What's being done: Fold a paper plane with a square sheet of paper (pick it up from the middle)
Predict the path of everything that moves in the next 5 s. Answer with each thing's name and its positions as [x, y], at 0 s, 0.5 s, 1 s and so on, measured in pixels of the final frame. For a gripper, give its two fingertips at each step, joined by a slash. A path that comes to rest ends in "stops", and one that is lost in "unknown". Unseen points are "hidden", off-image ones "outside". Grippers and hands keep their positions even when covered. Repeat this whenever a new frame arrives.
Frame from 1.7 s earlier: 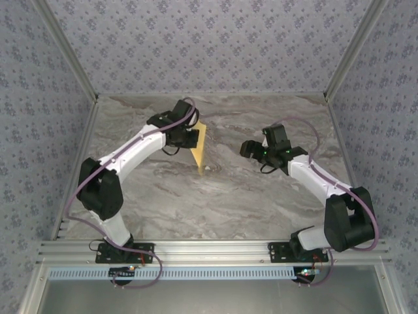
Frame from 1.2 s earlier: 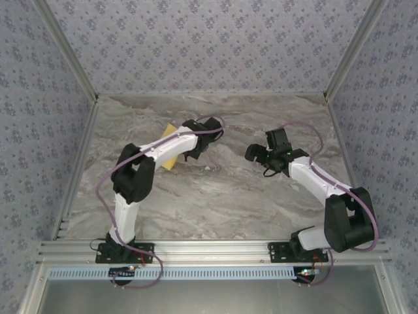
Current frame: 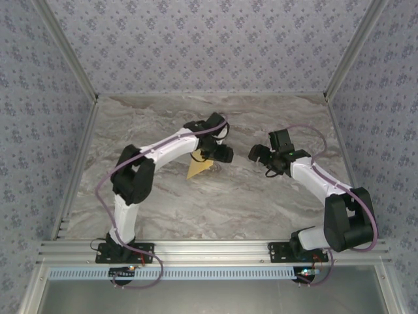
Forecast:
yellow paper sheet: [199, 159] [202, 161] [202, 162] [203, 162] [206, 166] [219, 172] stops
robot's left gripper: [215, 158]/[228, 160] [168, 141]/[187, 134] [143, 159]/[162, 147] [145, 158]/[163, 145] [150, 158]/[168, 146] [184, 156]/[195, 150] [208, 163]/[213, 161] [207, 167]/[210, 166] stops
robot's right gripper: [253, 155]/[271, 164] [220, 152]/[235, 155] [184, 160]/[193, 160] [187, 161]/[197, 161] [195, 171]/[205, 168] [216, 173]/[229, 171] [233, 172]/[248, 179] [232, 174]/[246, 183] [228, 179]/[237, 186] [226, 180]/[233, 185] [228, 183]/[233, 188]

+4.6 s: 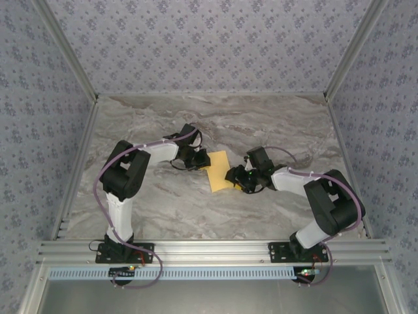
robot's right gripper: [226, 180]/[232, 185] [228, 183]/[233, 187] [231, 182]/[232, 183] [223, 177]/[223, 177] [219, 176]/[219, 176] [216, 175]/[216, 175] stops

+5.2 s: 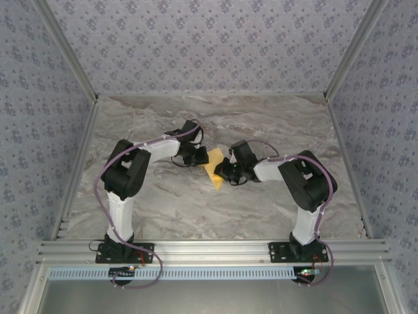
robot's left gripper: [205, 164]/[207, 163] [195, 160]/[198, 159] [207, 166]/[207, 166] [211, 170]/[211, 169] [211, 171]/[211, 171] stops
robot's right gripper: [214, 173]/[215, 174] [210, 169]/[215, 173] [215, 173]/[216, 173] [216, 173]/[216, 173] [216, 173]/[216, 173] [216, 173]/[216, 173] [221, 171]/[221, 171] [219, 173]/[219, 173] [232, 171]/[232, 171] [221, 168]/[221, 168] [233, 159]/[233, 159]

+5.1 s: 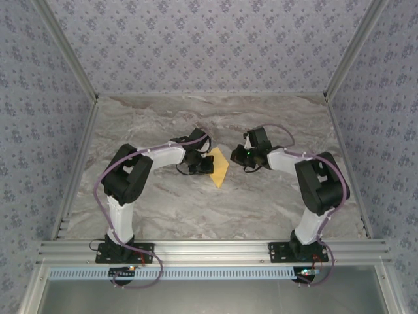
robot's left gripper: [210, 174]/[210, 173] [210, 174]/[210, 173] [210, 174]/[210, 173] [210, 174]/[210, 173] [210, 173]/[210, 173] [210, 173]/[210, 173] [210, 173]/[210, 173] [210, 173]/[210, 173] [210, 173]/[210, 173] [210, 172]/[210, 172] [198, 164]/[207, 163]
robot's right gripper: [231, 158]/[231, 158] [216, 177]/[216, 177] [216, 182]/[216, 182] [219, 186]/[219, 186] [220, 185]/[220, 185] [214, 184]/[214, 184] [218, 190]/[218, 190] [221, 177]/[221, 177] [219, 179]/[219, 179] [226, 169]/[226, 169] [218, 152]/[218, 152]

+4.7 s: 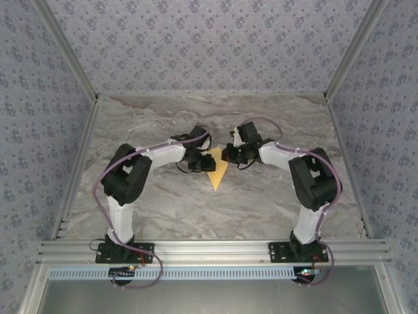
yellow paper sheet: [216, 166] [216, 166] [221, 167] [226, 168] [229, 169] stops
robot's left gripper: [207, 171]/[213, 170] [193, 166]/[204, 163] [203, 170]/[208, 169] [219, 179]/[219, 179] [219, 181]/[219, 181] [218, 183]/[218, 183] [217, 184]/[218, 184] [217, 184]/[217, 184] [218, 183]/[220, 182] [220, 174]/[221, 174] [218, 175]/[218, 175]
robot's right gripper: [222, 158]/[222, 158] [219, 154]/[220, 155] [239, 163]/[240, 164] [236, 168]/[236, 168] [224, 180]/[224, 180] [224, 180]/[224, 180] [221, 180]/[221, 180] [233, 178]/[233, 178] [243, 170]/[246, 173] [238, 173]/[243, 177] [236, 174]/[240, 178]

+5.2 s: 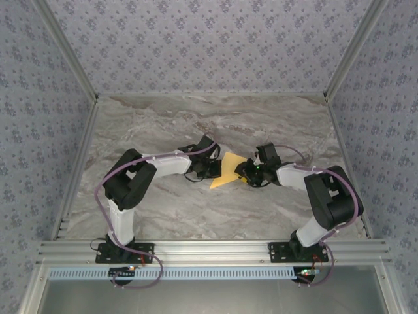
robot's left gripper: [218, 175]/[218, 175] [218, 174]/[218, 174] [210, 169]/[220, 168] [205, 169]/[220, 176] [216, 166]/[226, 179] [218, 169]/[224, 177] [220, 170]/[223, 175] [223, 172]/[224, 174] [221, 174]/[222, 175] stops
robot's right gripper: [235, 173]/[239, 177] [233, 172]/[236, 176] [233, 174]/[233, 174] [233, 167]/[233, 167] [234, 163]/[234, 163] [234, 163]/[234, 163] [234, 164]/[234, 164] [232, 161]/[236, 167] [238, 156]/[246, 165] [232, 166]/[238, 171] [228, 166]/[233, 171]

